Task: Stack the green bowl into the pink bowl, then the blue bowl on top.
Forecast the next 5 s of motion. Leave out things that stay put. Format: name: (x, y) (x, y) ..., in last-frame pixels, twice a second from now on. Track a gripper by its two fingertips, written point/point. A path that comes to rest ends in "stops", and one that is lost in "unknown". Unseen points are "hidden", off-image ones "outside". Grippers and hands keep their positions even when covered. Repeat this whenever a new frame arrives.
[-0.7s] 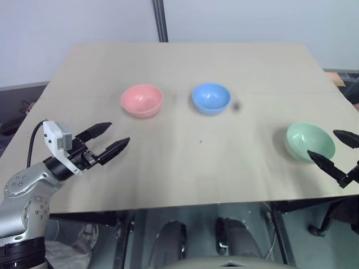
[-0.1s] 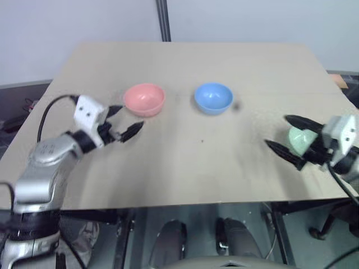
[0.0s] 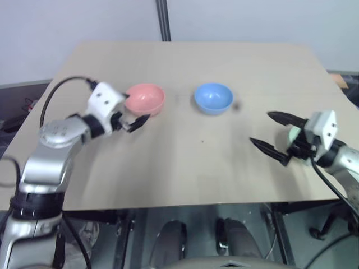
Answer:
pink bowl: (144, 100) (147, 98) (159, 105) (198, 128) (209, 130) (209, 130) (209, 130) (208, 130) stops
green bowl: (313, 143) (313, 143) (313, 143) (313, 143) (313, 143) (314, 143) (315, 143) (293, 130) (234, 116) (209, 125) (207, 128)
left gripper: (130, 96)/(150, 114) (146, 102)/(159, 113) (167, 116)/(173, 121) (201, 138)/(201, 152) (203, 120)/(204, 145) (185, 107)/(190, 132) (181, 112)/(179, 141) (175, 113)/(174, 142) (167, 112)/(172, 136) (162, 114)/(169, 136) (160, 115)/(168, 137)
right gripper: (267, 113)/(250, 138) (255, 114)/(238, 138) (250, 115)/(232, 138) (265, 119)/(243, 140) (271, 118)/(248, 137) (281, 120)/(261, 135) (300, 132)/(287, 141) (278, 133)/(272, 137) (221, 130)/(216, 135) (204, 118)/(197, 131) (228, 83)/(219, 106)

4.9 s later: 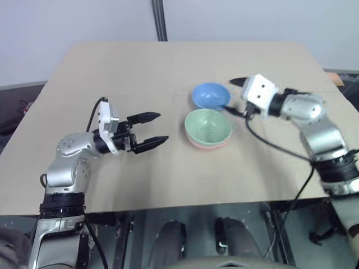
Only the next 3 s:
blue bowl: (210, 98) (208, 97) (207, 95) (212, 86) (214, 103) (212, 112) (211, 120)
left gripper: (161, 114)/(169, 137) (155, 117)/(165, 140) (151, 120)/(162, 143) (149, 120)/(161, 142) (150, 117)/(162, 138) (148, 122)/(161, 144) (146, 128)/(159, 149)
right gripper: (229, 81)/(219, 106) (223, 88)/(220, 104) (218, 96)/(221, 104) (218, 105)/(220, 108) (226, 124)/(227, 128) (253, 124)/(246, 136) (280, 123)/(264, 145)

